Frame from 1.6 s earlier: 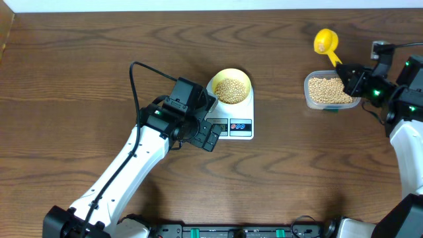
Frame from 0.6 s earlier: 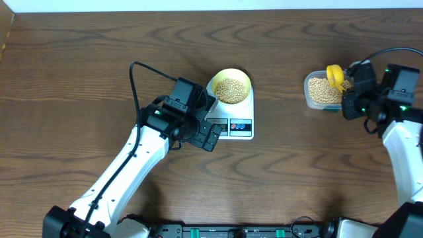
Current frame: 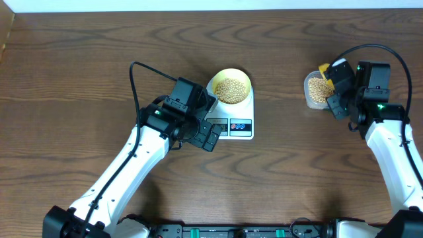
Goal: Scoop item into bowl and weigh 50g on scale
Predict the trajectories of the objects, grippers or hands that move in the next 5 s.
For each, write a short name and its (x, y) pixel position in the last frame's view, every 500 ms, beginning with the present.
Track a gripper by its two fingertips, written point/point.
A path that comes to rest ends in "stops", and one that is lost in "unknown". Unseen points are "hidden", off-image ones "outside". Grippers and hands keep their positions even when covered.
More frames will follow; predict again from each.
yellow measuring scoop: (327, 76) (307, 40) (271, 29) (227, 61) (234, 73) (233, 81) (232, 83) (231, 86) (227, 91) (227, 88) (239, 79)
robot's right gripper: (337, 91)/(337, 91) (318, 45)/(318, 45) (278, 57)/(278, 57) (245, 78)/(245, 78) (248, 88)/(248, 88) (247, 95)/(247, 95) (248, 98)/(248, 98) (246, 99)/(246, 99) (243, 104)/(243, 104) (245, 100)/(245, 100) (254, 93)/(254, 93)

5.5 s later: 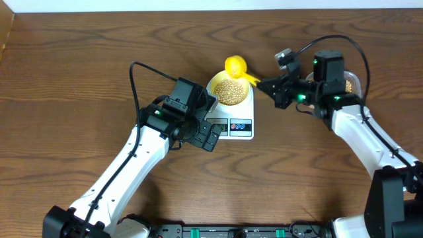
yellow measuring scoop: (240, 69) (262, 52) (302, 64) (343, 77) (347, 83) (341, 88) (339, 89) (339, 94) stops
robot's right gripper: (259, 83)/(259, 83) (279, 71)/(279, 71) (324, 78)/(324, 78) (355, 95)/(355, 95) (349, 98)/(349, 98) (344, 105)/(344, 105) (339, 96)/(339, 96) (325, 104)/(341, 113) (326, 90)/(354, 106) (346, 85)/(378, 101) (341, 108)/(373, 126)

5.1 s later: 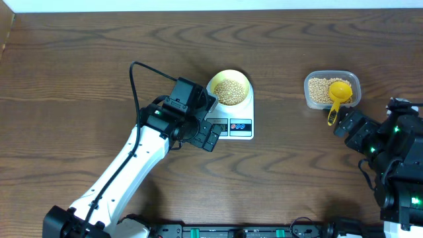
robot's right gripper: (341, 109)/(373, 126) (341, 109)/(373, 126) (336, 115)/(369, 131) (344, 123)/(383, 135) (329, 128)/(369, 131) (324, 132)/(365, 132) stops

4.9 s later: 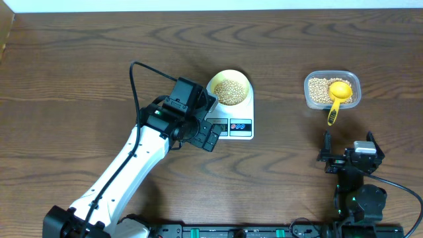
robot's left gripper: (190, 122)/(218, 137) (190, 122)/(218, 137) (190, 122)/(218, 137) (190, 122)/(218, 137) (190, 122)/(218, 137) (190, 122)/(218, 137) (190, 122)/(218, 137) (190, 123)/(218, 137) (188, 129)/(215, 143) (195, 109)/(223, 125) (156, 93)/(190, 105)

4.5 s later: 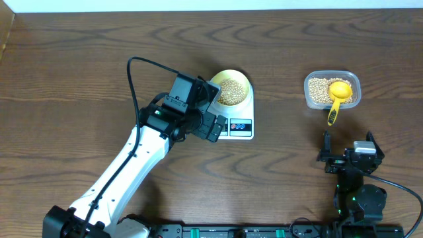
robot's left gripper: (195, 109)/(223, 125) (156, 93)/(190, 105) (126, 112)/(165, 121) (107, 119)/(147, 120) (108, 131)/(147, 131) (106, 134)/(143, 130) (110, 131)/(146, 128) (114, 135)/(149, 131) stops

